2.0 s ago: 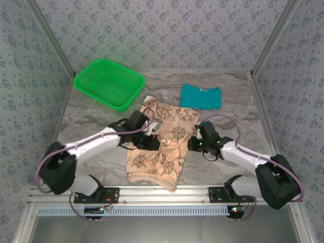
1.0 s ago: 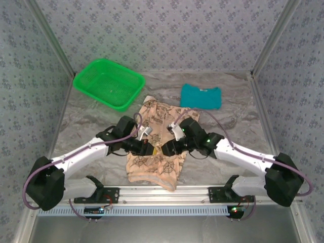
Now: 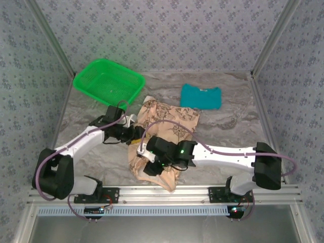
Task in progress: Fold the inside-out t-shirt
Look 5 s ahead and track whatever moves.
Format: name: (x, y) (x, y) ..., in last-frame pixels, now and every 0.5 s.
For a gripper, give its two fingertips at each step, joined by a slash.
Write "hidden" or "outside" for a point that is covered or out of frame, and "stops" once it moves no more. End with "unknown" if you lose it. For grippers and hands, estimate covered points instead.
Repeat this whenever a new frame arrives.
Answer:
robot's left gripper: (141, 140)/(147, 137) (133, 143)/(142, 139) (149, 145)/(152, 145) (142, 139)/(142, 139) (136, 150)/(137, 149) (141, 154)/(147, 152) (146, 153)/(153, 152) (163, 157)/(164, 157) (149, 146)/(150, 146) (163, 144)/(169, 144) (158, 147)/(166, 148)
robot's right gripper: (146, 169)/(149, 163) (151, 138)/(160, 135) (181, 133)/(190, 135) (175, 139)/(184, 138) (164, 147)/(169, 146) (165, 155)/(165, 155) (181, 161)/(181, 161) (171, 151)/(172, 151) (185, 150)/(185, 150) (178, 150)/(179, 150) (183, 148)/(183, 148)

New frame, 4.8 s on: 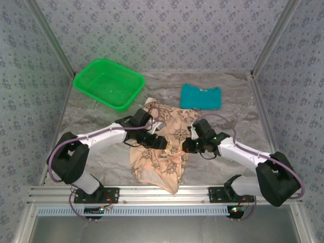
robot's left gripper: (160, 148)/(167, 148) (163, 150)/(163, 150) (165, 148)/(165, 148) (165, 153)/(165, 153) (166, 157)/(167, 157) (158, 157)/(158, 157) (155, 153)/(160, 154) (162, 152)/(163, 152) (162, 151)/(163, 152) (157, 151)/(164, 154) (167, 143)/(170, 144)
robot's right gripper: (183, 148)/(183, 148) (182, 148)/(182, 148) (186, 145)/(188, 145) (176, 151)/(181, 147) (169, 147)/(170, 146) (181, 141)/(181, 141) (170, 154)/(175, 148) (173, 147)/(173, 147) (176, 136)/(176, 136) (176, 131)/(176, 131) (177, 130)/(177, 130)

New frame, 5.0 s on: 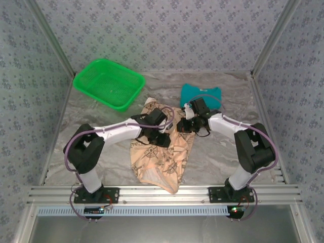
peach patterned t-shirt: (163, 142) (164, 141) (164, 141) (164, 141) (165, 143) (165, 143) (164, 141) (160, 132) (159, 128) (160, 126) (168, 129)
robot's left gripper: (167, 145)/(169, 145) (155, 143)/(157, 144) (173, 122)/(180, 126) (171, 146)/(171, 146) (163, 144)/(167, 148) (175, 142)/(182, 150) (172, 144)/(183, 156) (167, 132)/(181, 137) (179, 148)/(184, 163) (165, 158)/(168, 167) (193, 133)/(193, 133)
robot's right gripper: (177, 129)/(177, 129) (177, 118)/(177, 118) (181, 119)/(181, 119) (182, 120)/(183, 121) (179, 119)/(183, 121) (197, 128)/(204, 132) (199, 144)/(206, 147) (200, 144)/(206, 148) (205, 140)/(211, 145) (205, 141)/(212, 146) (201, 143)/(208, 147)

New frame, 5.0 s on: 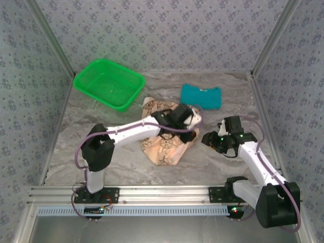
peach patterned t-shirt: (168, 129) (169, 130) (167, 117) (163, 97) (167, 102) (156, 89) (154, 74) (157, 92) (160, 109) (160, 123) (155, 133)
robot's left gripper: (193, 137)/(193, 138) (190, 118)/(190, 118) (172, 100)/(173, 100) (141, 56)/(141, 55) (137, 55)/(137, 55) (137, 34)/(137, 34) (128, 82)/(130, 82) (114, 145)/(117, 142) (121, 133)/(130, 128) (114, 128)/(123, 123) (132, 135)/(141, 131)
robot's right gripper: (202, 142)/(209, 146) (179, 150)/(188, 148) (183, 133)/(184, 133) (191, 73)/(191, 72) (193, 62)/(194, 62) (185, 35)/(186, 35) (178, 84)/(179, 83) (178, 157)/(182, 150) (155, 146)/(161, 139) (136, 165)/(136, 165) (151, 149)/(156, 145)

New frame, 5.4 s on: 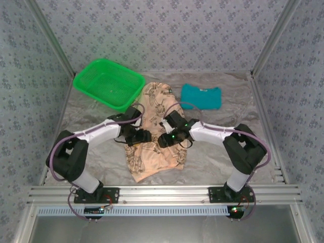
robot's left gripper: (139, 144)/(149, 141) (147, 148)/(151, 148) (149, 135)/(158, 138) (150, 139)/(155, 141) (144, 137)/(144, 137) (150, 140)/(156, 142) (154, 140)/(162, 142) (154, 128)/(154, 128) (152, 135)/(157, 135) (155, 143)/(161, 142) (162, 152)/(166, 151)
robot's right gripper: (160, 144)/(167, 142) (176, 133)/(180, 132) (167, 138)/(171, 137) (162, 143)/(162, 143) (174, 146)/(174, 146) (175, 147)/(178, 145) (169, 146)/(172, 143) (169, 137)/(169, 137) (172, 147)/(172, 146) (167, 156)/(170, 153) (170, 149)/(171, 149)

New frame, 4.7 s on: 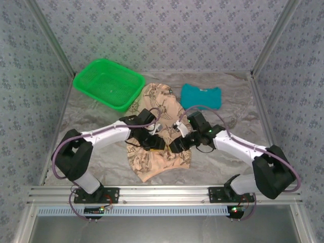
robot's left gripper: (159, 150)/(164, 149) (160, 150)/(167, 149) (165, 145)/(165, 145) (155, 152)/(158, 154) (162, 144)/(168, 147) (166, 140)/(167, 140) (165, 144)/(167, 145) (161, 142)/(166, 144) (166, 140)/(166, 140) (162, 133)/(162, 133) (162, 141)/(162, 141)
robot's right gripper: (169, 149)/(173, 146) (169, 147)/(169, 147) (173, 139)/(173, 139) (179, 143)/(181, 143) (177, 143)/(180, 142) (173, 144)/(178, 142) (174, 150)/(174, 150) (171, 150)/(175, 146) (164, 150)/(164, 149) (168, 163)/(168, 163) (167, 152)/(168, 146)

